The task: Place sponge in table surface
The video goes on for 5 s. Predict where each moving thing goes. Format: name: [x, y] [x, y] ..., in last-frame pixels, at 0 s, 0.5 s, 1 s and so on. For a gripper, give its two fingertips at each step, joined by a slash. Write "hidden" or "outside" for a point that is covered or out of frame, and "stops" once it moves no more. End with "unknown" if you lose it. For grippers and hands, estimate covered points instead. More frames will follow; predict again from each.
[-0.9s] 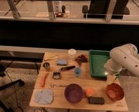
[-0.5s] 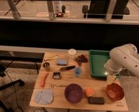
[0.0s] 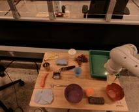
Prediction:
robot's right gripper: [108, 83]/[104, 67] [108, 83]/[104, 67] [108, 83]/[104, 67] [108, 83]/[104, 67] [103, 83]/[99, 67] [97, 83]/[94, 67] [92, 83]/[89, 67] [88, 83]/[85, 68] [83, 82]/[80, 67] [77, 81]/[75, 66] [73, 79]/[70, 65]

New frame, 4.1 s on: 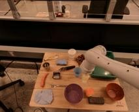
robot's right gripper: [83, 82]/[80, 67] [77, 80]/[74, 66] [72, 79]/[70, 65] [69, 77]/[67, 63] [68, 76]/[66, 62] [67, 74]/[64, 61] [66, 72]/[64, 60] [66, 71]/[64, 59] [66, 70]/[64, 58] stops

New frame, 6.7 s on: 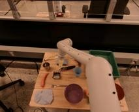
blue sponge: [62, 62] [62, 62] [62, 62] [62, 62] [62, 62] [63, 62] [63, 62] [63, 62] [64, 61] [65, 61] [66, 61]
robot's right gripper: [59, 66]/[58, 55] [59, 66]/[58, 55] [60, 66]/[60, 56] [61, 67]/[61, 56] [61, 67]/[61, 57] [61, 65]/[61, 61] [62, 61]/[62, 61] [63, 61]/[63, 60] [63, 61]/[63, 60] [64, 62]/[64, 61] [65, 62]/[65, 61]

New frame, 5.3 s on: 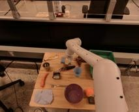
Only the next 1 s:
blue sponge: [66, 61] [64, 61] [63, 62]
robot's right gripper: [66, 61]/[66, 59] [64, 64]/[64, 57] [63, 65]/[63, 55]

